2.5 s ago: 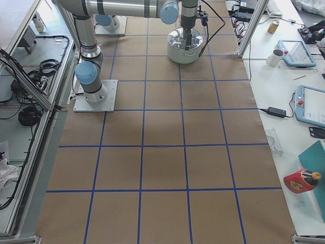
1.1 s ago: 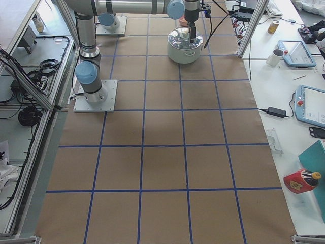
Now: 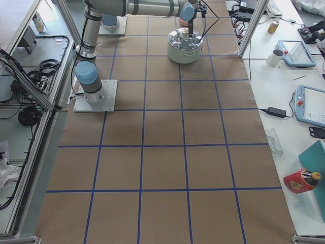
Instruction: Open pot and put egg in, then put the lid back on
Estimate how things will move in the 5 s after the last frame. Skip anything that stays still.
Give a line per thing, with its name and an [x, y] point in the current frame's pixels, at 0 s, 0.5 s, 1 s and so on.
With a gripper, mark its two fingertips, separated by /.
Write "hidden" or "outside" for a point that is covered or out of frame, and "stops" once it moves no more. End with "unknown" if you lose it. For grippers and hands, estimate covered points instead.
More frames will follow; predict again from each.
glass pot lid: [185, 39] [185, 39] [185, 39] [186, 39] [189, 40] [191, 45] [192, 51] [193, 56] [194, 58] stops
robot's left gripper: [188, 6]/[194, 11] [187, 12]/[193, 17] [185, 15]/[191, 20] [185, 17]/[191, 22] [183, 19]/[189, 24] [184, 21]/[190, 26] [185, 23]/[189, 26] [186, 23]/[189, 26] [186, 16]/[189, 18] [183, 12]/[186, 16] [183, 17]/[185, 21]
robot's right gripper: [190, 29]/[191, 38] [188, 30]/[189, 39] [188, 32]/[188, 39] [188, 33]/[188, 37] [191, 31]/[192, 36] [193, 39]/[196, 44] [195, 47]/[198, 51] [195, 50]/[198, 55] [196, 52]/[199, 57] stops

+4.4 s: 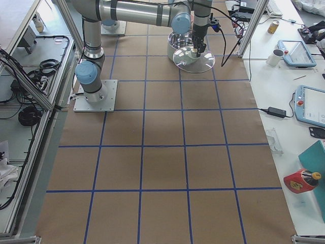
robot's left gripper: [183, 12]/[186, 15] [184, 15]/[186, 19] [183, 23]/[184, 27] [185, 34]/[186, 37] [185, 41]/[186, 44] [185, 43]/[186, 46] [185, 45]/[186, 48] [183, 46]/[184, 49] [183, 46]/[184, 50] [183, 43]/[185, 49] [185, 34]/[187, 41]

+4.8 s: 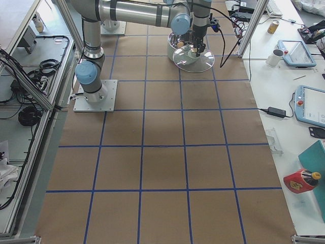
glass pot lid: [193, 59] [192, 52] [190, 46] [188, 41] [187, 40] stops
robot's left gripper: [184, 40]/[186, 46] [186, 27]/[188, 33] [187, 7]/[190, 13] outside outside outside outside stops
robot's right gripper: [196, 51]/[198, 57] [195, 50]/[198, 55] [193, 41]/[195, 46] [189, 33]/[191, 38] [187, 31]/[188, 35] stops

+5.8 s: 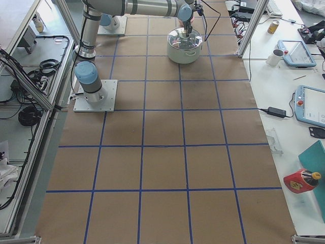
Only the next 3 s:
robot's right gripper: [186, 33]/[188, 37] [186, 33]/[188, 37] [186, 32]/[189, 38] [185, 27]/[189, 36] [189, 33]/[190, 42] [194, 40]/[193, 50] [195, 41]/[194, 51]

